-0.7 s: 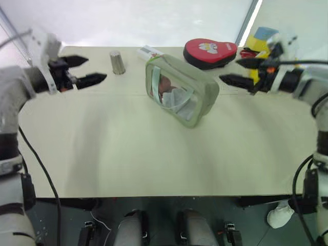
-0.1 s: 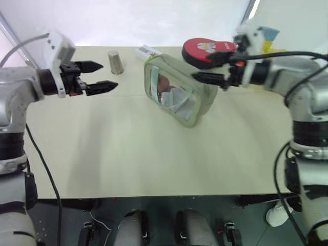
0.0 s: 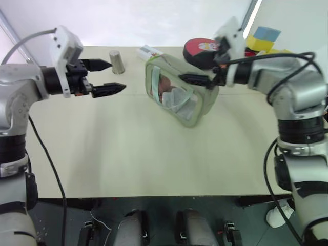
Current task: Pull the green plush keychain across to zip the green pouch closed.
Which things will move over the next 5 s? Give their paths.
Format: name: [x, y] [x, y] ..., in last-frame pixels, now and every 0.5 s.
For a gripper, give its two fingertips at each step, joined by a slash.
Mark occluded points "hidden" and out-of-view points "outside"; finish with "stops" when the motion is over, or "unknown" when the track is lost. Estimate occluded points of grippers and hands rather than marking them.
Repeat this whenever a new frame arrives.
green zippered pouch: [181, 91] [176, 90] [166, 97] [157, 108] [159, 107] [159, 108] [158, 107] [157, 106] stops
green plush keychain: hidden hidden [133, 75] [117, 94] [118, 93] [118, 93] [117, 90] [125, 83] [143, 79] [151, 84] [151, 84]
left gripper: [113, 65]/[127, 86] [107, 69]/[123, 90] [100, 71]/[117, 92] [90, 76]/[108, 95] [86, 81]/[103, 97] [101, 82]/[116, 96] [110, 81]/[117, 89] [122, 76]/[124, 80] [131, 64]/[137, 75] [124, 64]/[135, 82] [122, 82]/[128, 91]
right gripper: [194, 56]/[178, 76] [184, 71]/[176, 83] [175, 88]/[172, 95] [181, 95]/[178, 108] [194, 96]/[191, 108] [194, 101]/[189, 107] [193, 101]/[188, 106] [191, 99]/[187, 105] [190, 98]/[185, 104] stops

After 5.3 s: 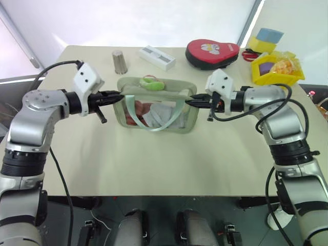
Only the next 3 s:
green plush keychain: [151, 84] [151, 84] [151, 81] [168, 91] [190, 106] [203, 115] [201, 116]
left gripper: [121, 93]/[125, 96] [121, 93]/[124, 96] [121, 93]/[124, 96] [121, 93]/[125, 97] [122, 94]/[125, 98] [118, 93]/[124, 100] [105, 89]/[120, 108]
right gripper: [190, 96]/[185, 102] [159, 69]/[155, 88] [155, 81]/[151, 88] [172, 92]/[168, 98] [192, 107]/[189, 112] [208, 108]/[203, 116] [223, 83]/[209, 101]

